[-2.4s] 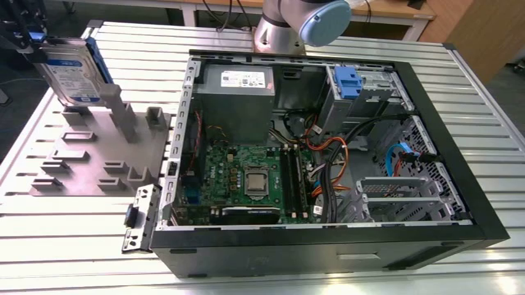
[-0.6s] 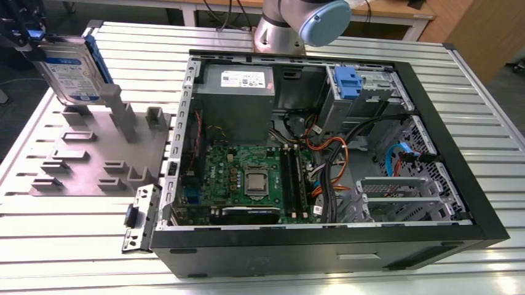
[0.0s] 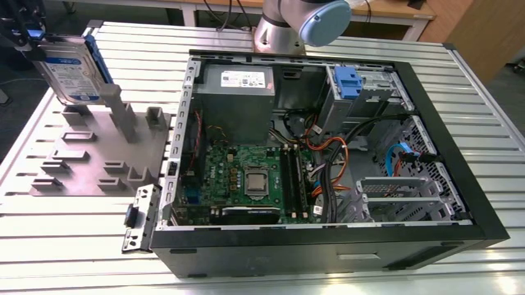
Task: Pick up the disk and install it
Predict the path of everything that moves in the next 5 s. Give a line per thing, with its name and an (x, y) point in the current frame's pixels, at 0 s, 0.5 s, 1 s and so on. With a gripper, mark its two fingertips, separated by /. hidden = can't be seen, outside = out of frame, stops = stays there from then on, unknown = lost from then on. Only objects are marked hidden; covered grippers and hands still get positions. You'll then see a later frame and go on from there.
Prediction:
hard disk in blue caddy: (73, 69) (72, 68) (72, 68) (72, 67) (72, 67) (71, 66) (71, 65) (70, 64) (69, 62) stops
gripper: (49, 51)/(42, 61) (48, 50)/(41, 60) (48, 49)/(41, 59) (48, 49)/(41, 59) (47, 48)/(40, 58) (47, 48)/(40, 57) (46, 46)/(39, 56) (45, 45)/(38, 55) (44, 43)/(37, 53) stops

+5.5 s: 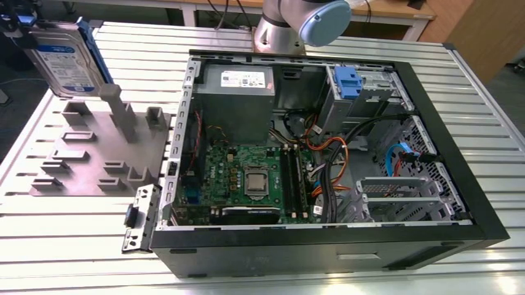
hard disk in blue caddy: (67, 58) (66, 55) (65, 53) (63, 50) (63, 48) (62, 47) (62, 46) stops
gripper: (41, 39)/(34, 49) (40, 37)/(33, 47) (36, 30)/(28, 40) (35, 29)/(27, 38) (34, 27)/(26, 37) (33, 26)/(26, 36) (33, 25)/(25, 35) (32, 24)/(24, 34) stops

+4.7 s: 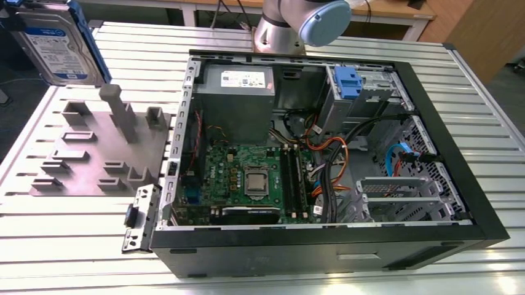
hard disk in blue caddy: (60, 43) (59, 43) (59, 42) (58, 41) (58, 40) (57, 39) (57, 39) (56, 38) stops
gripper: (30, 21)/(22, 31) (30, 20)/(21, 30) (29, 19)/(21, 29) (29, 19)/(21, 29) (28, 17)/(19, 27) (28, 17)/(19, 27) (28, 17)/(19, 27) (27, 15)/(18, 25) (27, 15)/(18, 25) (26, 14)/(17, 24) (24, 10)/(15, 20)

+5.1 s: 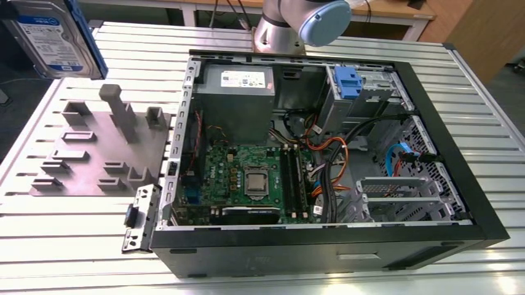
hard disk in blue caddy: (54, 34) (53, 31) (52, 29) (50, 27) (49, 25) (48, 23) (46, 20) (45, 17) (43, 14) (41, 11) (39, 7)
gripper: (23, 10)/(15, 20) (22, 8)/(13, 17) (20, 5)/(11, 15) (18, 2)/(9, 12) (17, 0)/(8, 10) outside/(6, 8) outside/(4, 5) outside/(2, 1) outside outside outside

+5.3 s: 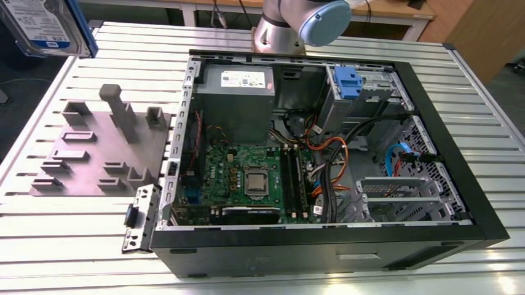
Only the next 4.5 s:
hard disk in blue caddy: (38, 6) (36, 3) (34, 1) stops

